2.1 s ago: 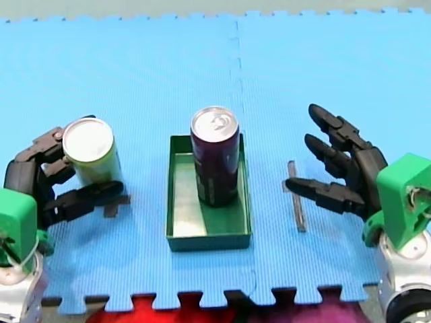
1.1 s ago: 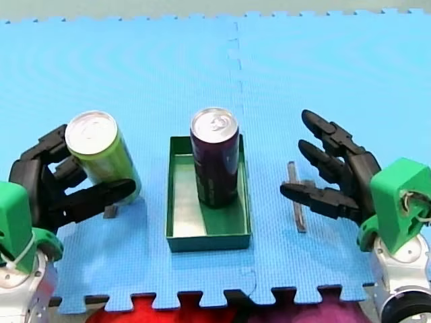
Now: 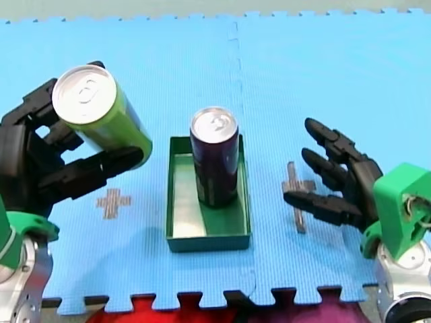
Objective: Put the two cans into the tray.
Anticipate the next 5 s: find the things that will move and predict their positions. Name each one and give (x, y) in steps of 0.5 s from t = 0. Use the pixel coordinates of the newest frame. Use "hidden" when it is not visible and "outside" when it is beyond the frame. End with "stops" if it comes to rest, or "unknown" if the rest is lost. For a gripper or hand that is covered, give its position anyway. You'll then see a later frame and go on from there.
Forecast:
green can: (101, 118) (128, 119) (148, 124) (155, 130) (156, 136) (156, 142) (155, 141) (161, 145) (168, 158) (173, 169) (173, 175)
robot's left hand: (125, 111) (152, 114) (176, 120) (180, 126) (180, 133) (178, 137) (180, 134) (182, 136) (192, 157) (197, 166) (197, 170)

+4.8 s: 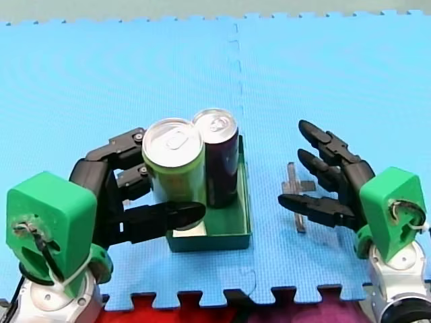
green can: (175, 172) (171, 180) (169, 178) (169, 172) (171, 167) (178, 166) (182, 167) (183, 171) (179, 177) (180, 179) (179, 184)
robot's left hand: (197, 167) (195, 174) (190, 172) (189, 167) (191, 161) (199, 160) (205, 160) (206, 165) (199, 170) (198, 172) (196, 180)
robot's right hand: (287, 172) (287, 173) (286, 174) (285, 176) (281, 178) (280, 179) (280, 180) (283, 179) (284, 176) stops

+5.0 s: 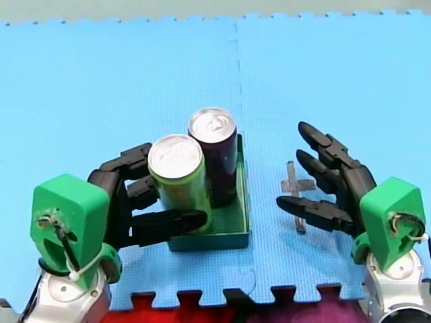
green can: (179, 184) (178, 186) (179, 187) (181, 188) (183, 189) (182, 189) (184, 190) (185, 192) stops
robot's left hand: (197, 179) (194, 182) (193, 183) (193, 178) (188, 186) (188, 187) (192, 190) (187, 199) (185, 199) (179, 197) (139, 199)
robot's right hand: (285, 175) (284, 175) (282, 176) (278, 178) (277, 180) (278, 181) (279, 180) (281, 179) (282, 180) stops

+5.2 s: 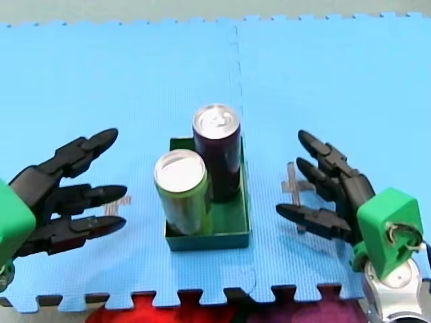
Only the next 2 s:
robot's left hand: (125, 196) (88, 197) (91, 195) (75, 191) (46, 201)
robot's right hand: (285, 183) (287, 182) (285, 183) (291, 180) (307, 171)

